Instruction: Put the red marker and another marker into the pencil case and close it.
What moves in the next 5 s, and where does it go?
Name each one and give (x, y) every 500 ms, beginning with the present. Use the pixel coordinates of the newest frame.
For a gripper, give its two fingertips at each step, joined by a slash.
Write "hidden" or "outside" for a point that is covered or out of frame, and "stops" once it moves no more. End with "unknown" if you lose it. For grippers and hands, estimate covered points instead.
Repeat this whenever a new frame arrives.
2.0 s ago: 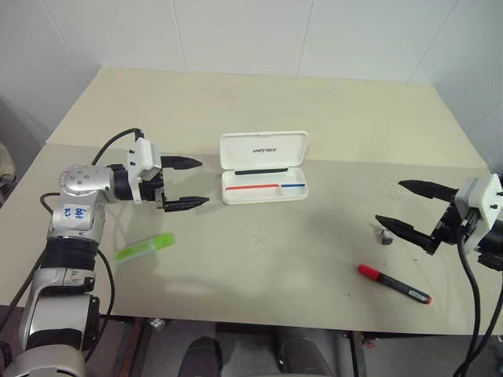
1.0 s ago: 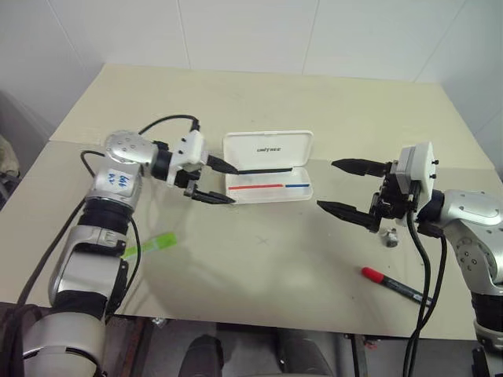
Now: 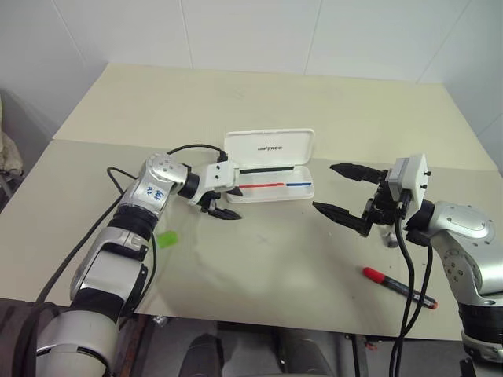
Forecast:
white pencil case: (270, 167) (267, 168) (271, 181) (280, 199) (279, 213) (279, 213) (279, 213) (277, 212) (277, 212) (272, 211) (272, 211)
red-capped black marker: (400, 287) (399, 287) (399, 287) (398, 286) (398, 286) (398, 286) (398, 286) (396, 284) (396, 284) (393, 265) (360, 248)
small gray and white eraser: (391, 238) (391, 238) hidden (389, 236) (389, 236) (389, 236) (389, 236) (387, 234) (387, 234) (382, 232) (382, 232)
left gripper: (243, 196)/(242, 218) (245, 198)/(245, 204) (242, 212)/(242, 218) (244, 232)/(245, 237) (246, 244)/(246, 251) (241, 229)/(235, 254) (236, 213)/(225, 258) (252, 198)/(247, 243) (243, 185)/(235, 232) (237, 182)/(230, 229) (224, 186)/(219, 230)
right gripper: (329, 167)/(312, 203) (329, 163)/(310, 200) (343, 175)/(324, 210) (352, 185)/(333, 219) (351, 185)/(331, 220) (363, 190)/(344, 224) (376, 195)/(358, 228) (413, 251)/(400, 284) (417, 273)/(404, 302) (409, 272)/(403, 280) (374, 249)/(371, 259)

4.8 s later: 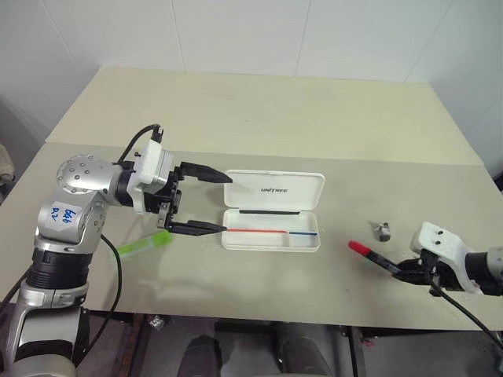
white pencil case: (272, 211) (272, 211) (271, 211) (270, 210) (270, 210) (270, 210) (270, 210) (269, 209) stops
red-capped black marker: (382, 262) (327, 227) (298, 227) (273, 227) (272, 225) (270, 215) stops
green highlighter: (141, 246) (139, 247) (138, 247) (138, 247) (138, 247) (138, 247) (138, 247) (137, 246) (137, 245) (146, 234) (188, 222)
small gray and white eraser: (382, 232) hidden hidden (382, 231) (382, 231) (382, 231) (382, 231) (379, 230) (373, 226) (372, 226) hidden
left gripper: (233, 181)/(228, 229) (210, 192)/(205, 233) (206, 194)/(203, 235) (204, 196)/(203, 236) (207, 192)/(205, 232) (207, 192)/(205, 233) (170, 209)/(169, 246) (145, 222)/(146, 253) (139, 232)/(139, 252) (145, 226)/(146, 241) (187, 214)/(187, 230)
right gripper: (396, 265)/(391, 275) (340, 224)/(340, 236) (311, 223)/(311, 234) (287, 221)/(286, 232) (286, 216)/(287, 230) (284, 206)/(287, 240) (299, 178)/(297, 220) (315, 160)/(307, 203) (322, 157)/(312, 200) (327, 161)/(315, 203) (339, 170)/(325, 208)

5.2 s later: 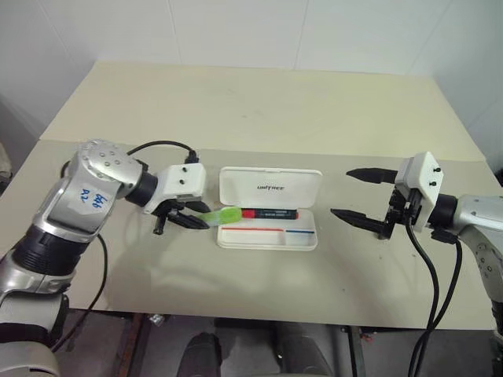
green highlighter: (211, 219) (246, 219) (249, 225) (259, 229) (255, 235) stops
small gray and white eraser: hidden (380, 228) (380, 229) (381, 229) (384, 230) (384, 230) (384, 230) (381, 227) (364, 219) (313, 221) (305, 228)
left gripper: (211, 211)/(210, 228) (244, 211)/(243, 229) (247, 218)/(245, 234) (256, 222)/(254, 238) (263, 217)/(258, 245) (262, 196)/(253, 232) (247, 165)/(239, 208) (243, 164)/(237, 208) (237, 160)/(232, 205) (230, 167)/(225, 210) (231, 168)/(227, 212)
right gripper: (346, 174)/(330, 210) (354, 189)/(337, 225) (336, 190)/(322, 234) (338, 188)/(322, 232) (337, 188)/(322, 231) (384, 209)/(356, 229) (387, 220)/(369, 233) (375, 224)/(370, 228) (358, 218)/(356, 222) (303, 219)/(308, 227) (296, 225)/(300, 233)

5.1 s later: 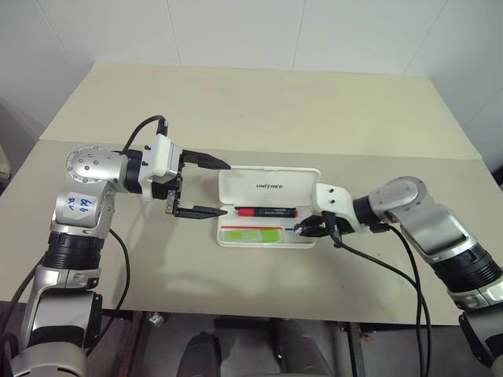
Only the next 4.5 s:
white pencil case: (268, 207) (269, 207) (270, 209) (271, 210) (271, 212) (271, 215) (271, 221) (269, 225) stops
small gray and white eraser: (303, 229) (303, 232) (303, 236) (303, 240) (303, 240) (303, 240) (303, 240) hidden hidden hidden
left gripper: (231, 168)/(228, 212) (228, 166)/(226, 210) (225, 164)/(223, 207) (222, 162)/(220, 204) (224, 166)/(223, 189) (231, 174)/(229, 185) (242, 188)/(240, 192) (249, 200)/(248, 203) (244, 203)/(246, 210) (193, 173)/(204, 203)
right gripper: (295, 226)/(298, 234) (304, 207)/(304, 226) (317, 184)/(313, 215) (330, 160)/(322, 204) (343, 166)/(333, 208) (349, 160)/(335, 201) (350, 159)/(335, 200) (346, 163)/(330, 204) (344, 169)/(328, 208) (353, 179)/(338, 217)

